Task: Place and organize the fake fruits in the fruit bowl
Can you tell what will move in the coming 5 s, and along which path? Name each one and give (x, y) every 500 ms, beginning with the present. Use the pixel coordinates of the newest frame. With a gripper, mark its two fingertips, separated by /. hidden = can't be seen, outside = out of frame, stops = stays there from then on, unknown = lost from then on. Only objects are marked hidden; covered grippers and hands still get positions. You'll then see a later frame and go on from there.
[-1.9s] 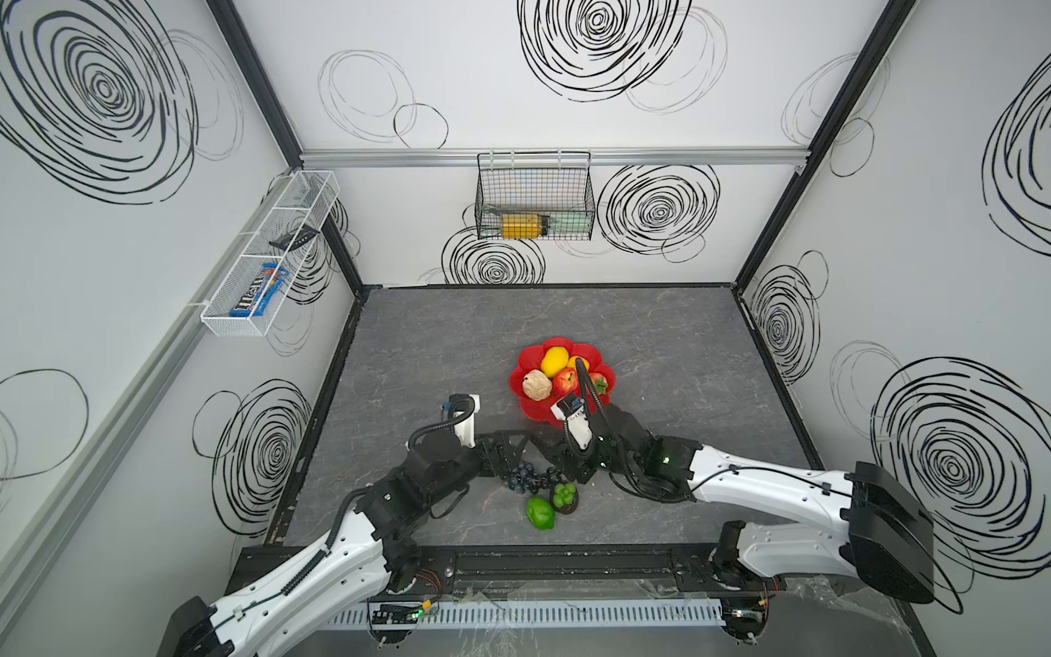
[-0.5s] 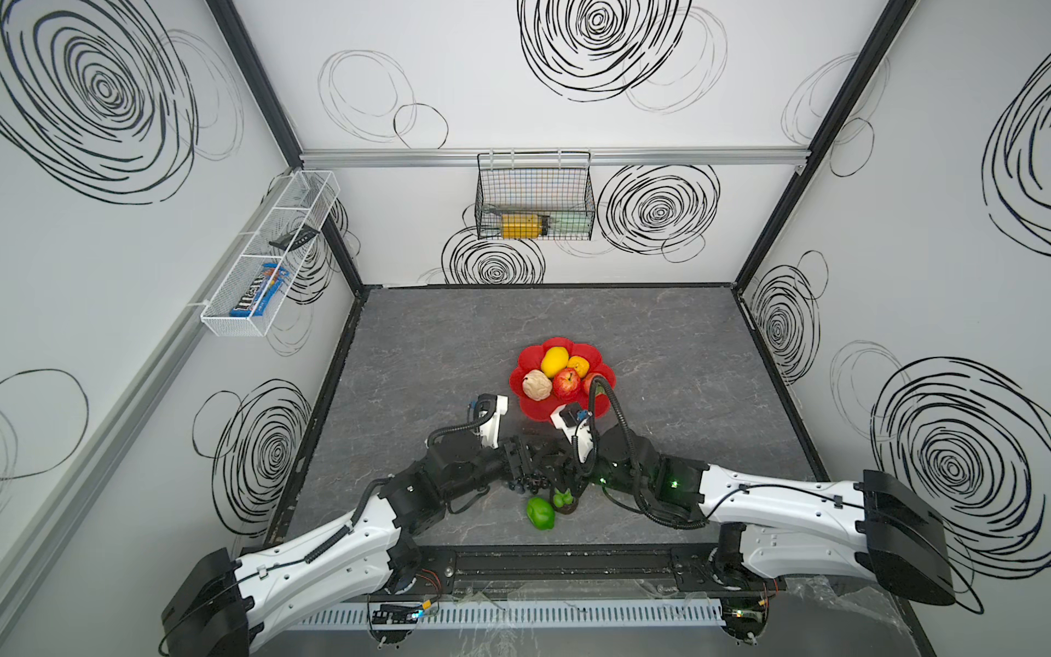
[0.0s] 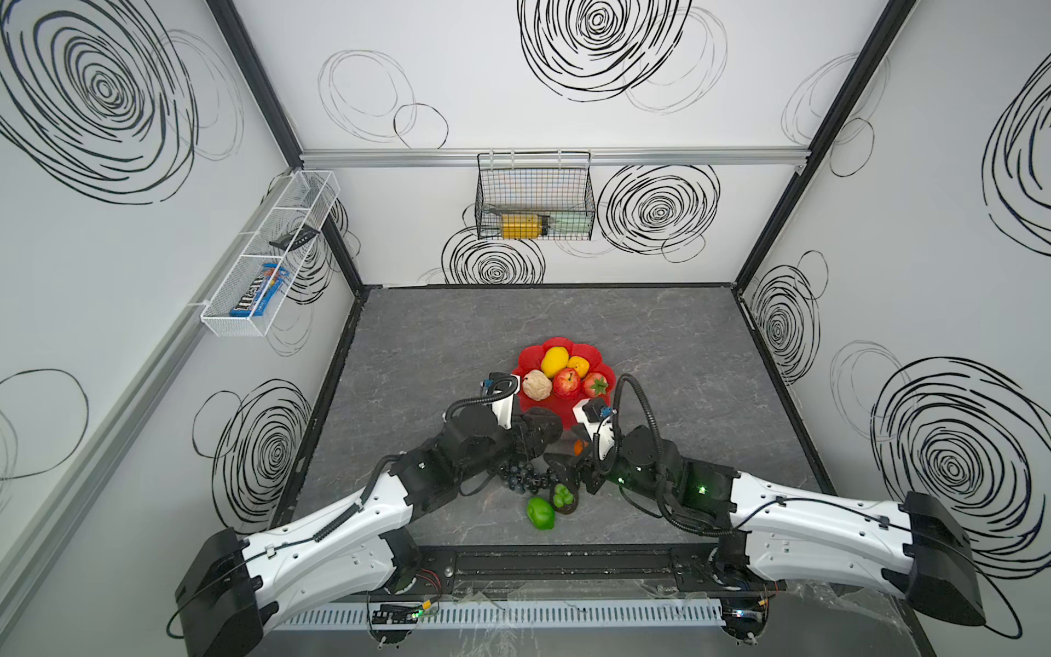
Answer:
dark avocado: (545, 429) (553, 416) hidden hidden hidden hidden (562, 406) stops
left gripper: (555, 417)/(552, 443) (560, 404)/(557, 431) (563, 400)/(560, 427) (566, 399)/(562, 424) (568, 397)/(563, 420) (569, 395)/(566, 419) (572, 392)/(569, 421) (550, 403)/(548, 434) (507, 427)/(499, 470) (501, 432)/(491, 476) (498, 430)/(489, 476)
right gripper: (545, 457)/(568, 486) (575, 455)/(601, 492) (591, 455)/(618, 496) (593, 458)/(620, 499) (594, 460)/(621, 501) (594, 459)/(621, 500) (594, 457)/(621, 497) (592, 457)/(618, 495) (574, 484)/(603, 512) (556, 497)/(583, 530) (552, 489)/(576, 520)

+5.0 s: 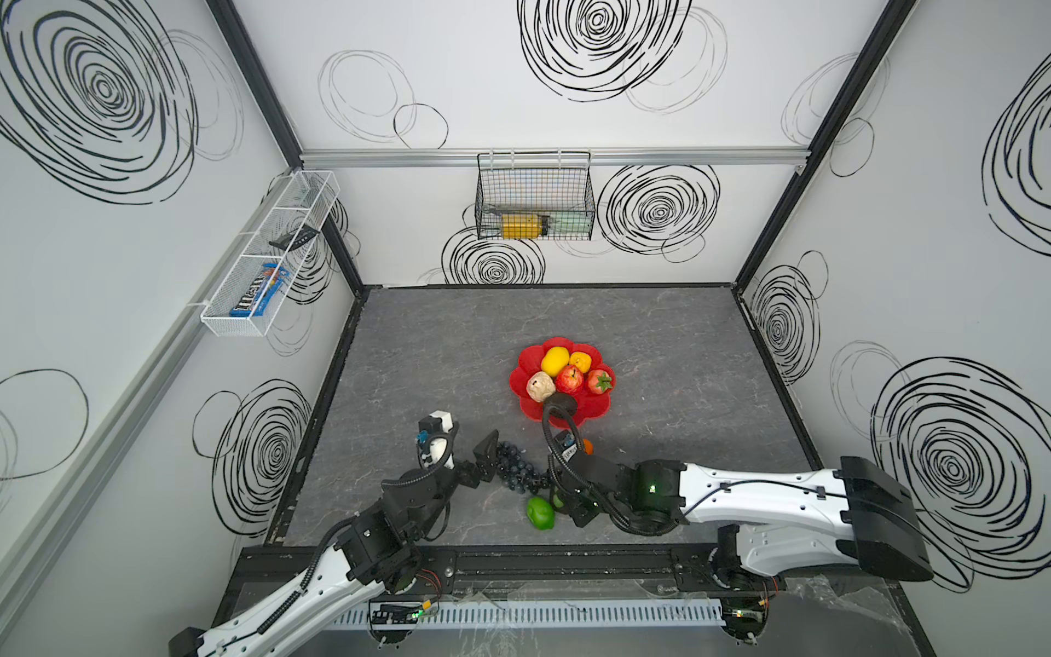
dark mangosteen with green cap: (565, 498) (565, 498) (564, 496) (567, 473) (587, 409) (590, 397) stops
left gripper: (498, 430)/(489, 476) (498, 430)/(489, 476) (498, 430)/(489, 476) (497, 430)/(489, 476) (496, 430)/(489, 476) (494, 429)/(488, 476) (494, 429)/(488, 476) (494, 429)/(488, 476) (495, 429)/(488, 476) (499, 432)/(491, 479) (526, 452)/(511, 489)
right gripper: (552, 489)/(576, 521) (552, 488)/(571, 517) (553, 486)/(571, 512) (557, 463)/(574, 490) (580, 397)/(593, 425) (583, 385)/(594, 411) (584, 387)/(593, 413) (585, 388)/(593, 414) (581, 386)/(590, 414) (583, 384)/(593, 417) (603, 409)/(622, 436)

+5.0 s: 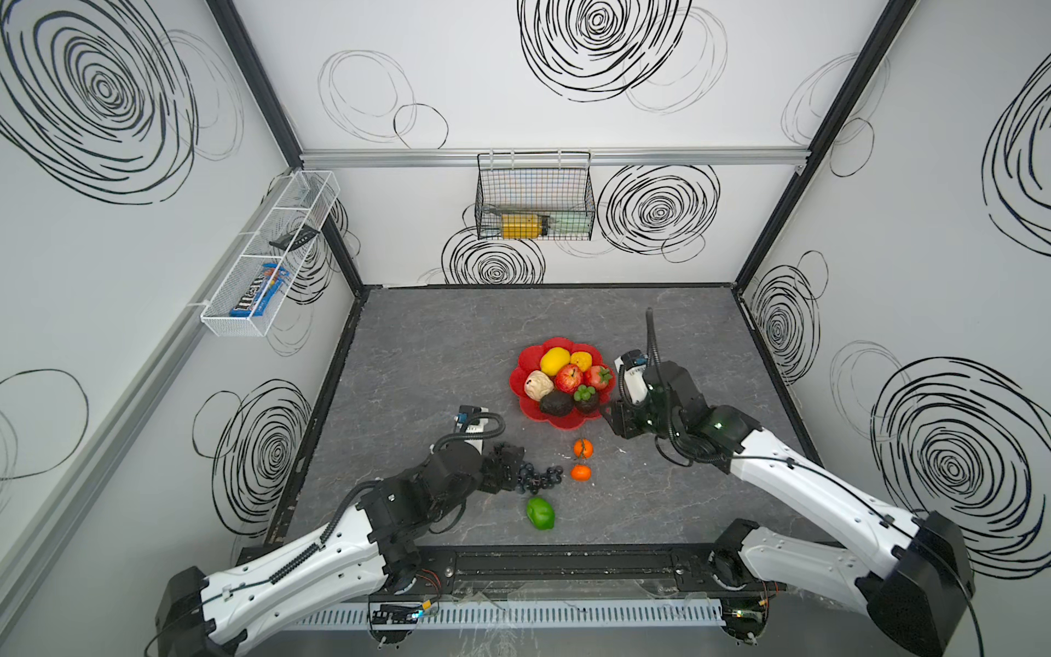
green lime: (540, 512) (540, 512) hidden hidden hidden hidden hidden (557, 483) (565, 469) (579, 464) (587, 467)
left gripper: (524, 448)/(509, 486) (550, 498)/(535, 529) (552, 501)/(540, 531) (547, 501)/(540, 529) (547, 502)/(540, 528) (549, 502)/(543, 526) (549, 487)/(554, 513) (550, 472)/(565, 500) (556, 456)/(575, 483) (569, 452)/(588, 480) (576, 454)/(595, 485)
right gripper: (603, 407)/(621, 434) (609, 435)/(632, 470) (616, 439)/(639, 476) (614, 442)/(639, 480) (610, 444)/(636, 481) (607, 447)/(634, 483) (604, 451)/(632, 487) (600, 455)/(631, 490) (592, 459)/(627, 494) (584, 460)/(616, 494) (580, 461)/(604, 487)

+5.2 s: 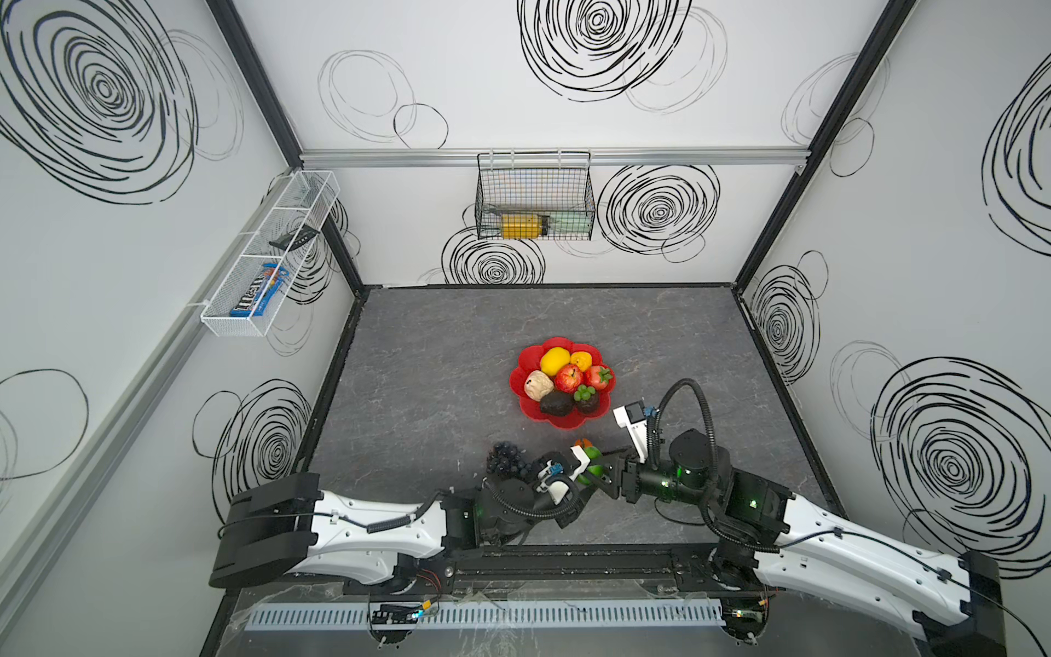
green lime: (588, 466) (590, 447) (586, 401) (558, 391) hidden hidden hidden hidden hidden (530, 360) (530, 360)
left gripper: (575, 453)/(596, 485) (550, 448)/(593, 483) (499, 443)/(527, 447) (501, 435)/(494, 478) (495, 432)/(488, 480) (494, 432)/(488, 480) (494, 432)/(488, 480) (494, 432)/(488, 480) (496, 433)/(489, 480) (509, 437)/(501, 482) (551, 444)/(535, 483)
right gripper: (580, 462)/(599, 481) (578, 450)/(603, 466) (575, 406)/(596, 417) (544, 397)/(567, 406) (534, 368)/(552, 380) (525, 352)/(543, 367) (521, 355)/(540, 369) (520, 356)/(539, 371) (518, 352)/(541, 369) (536, 357)/(558, 381) (610, 406)/(629, 440)

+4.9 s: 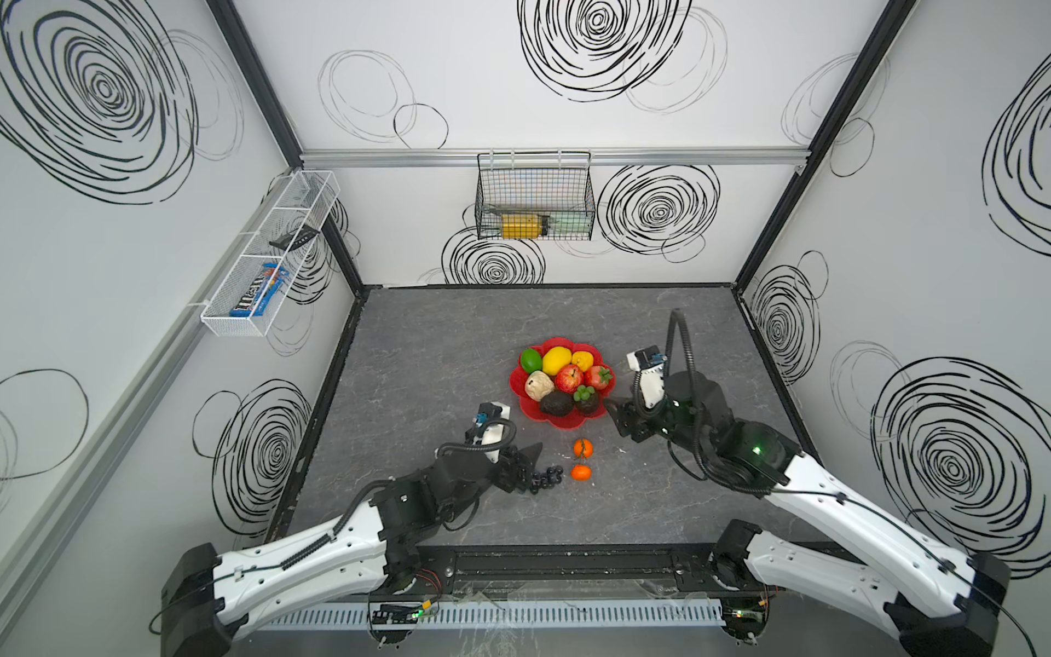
pair of small oranges: (581, 460) (581, 460) (581, 460) (581, 460) (581, 460) (580, 463) (575, 466) (588, 449) (584, 380) (559, 343) (554, 338)
left gripper: (542, 443)/(525, 485) (586, 446)/(573, 479) (601, 445)/(591, 473) (598, 447)/(580, 465) (593, 452)/(581, 465) (586, 458)/(580, 465) (583, 462)/(576, 468) (595, 444)/(588, 452) (592, 375)/(586, 381) (564, 340)/(558, 346) (557, 337)/(552, 341)
right gripper: (604, 401)/(624, 434) (633, 425)/(650, 465) (644, 434)/(663, 476) stops

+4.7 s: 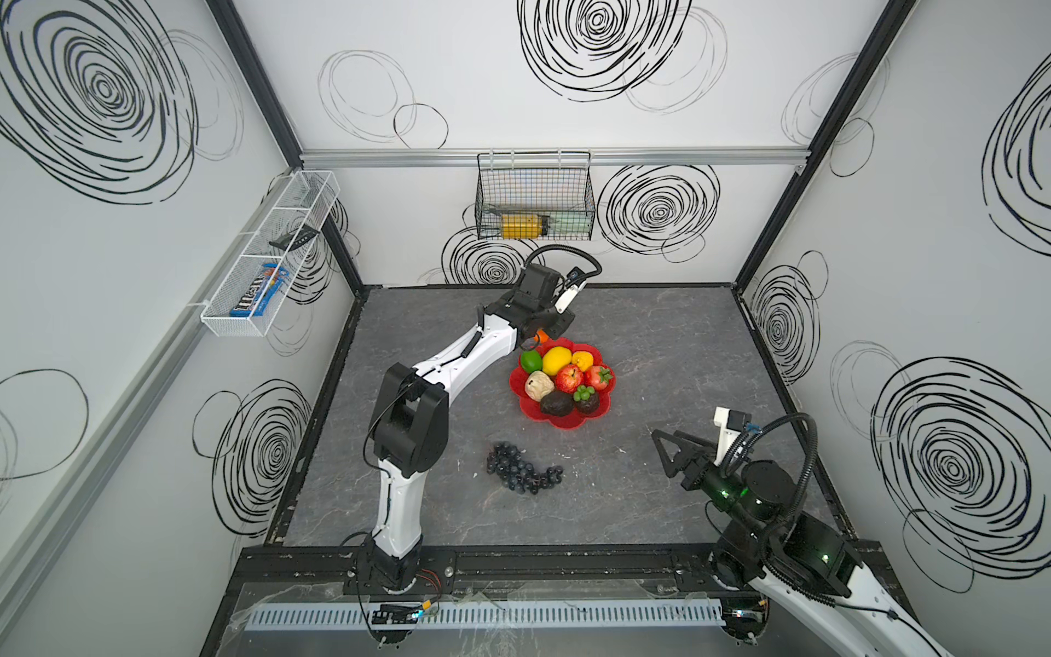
left gripper: (553, 333)/(549, 338) (560, 339)/(555, 342) (564, 344)/(558, 347) (569, 346)/(554, 347) (574, 345)/(550, 341) (547, 358)/(530, 366) (512, 375)/(507, 400) (496, 403)/(492, 430) (492, 426)/(487, 449) (494, 435)/(489, 452) (502, 439)/(499, 449)
right gripper: (652, 430)/(670, 475) (651, 432)/(668, 476) (649, 434)/(666, 476) (646, 435)/(664, 476) (644, 435)/(663, 478) (629, 435)/(650, 476) (610, 435)/(633, 472) (595, 443)/(619, 477) (586, 450)/(610, 483) stops

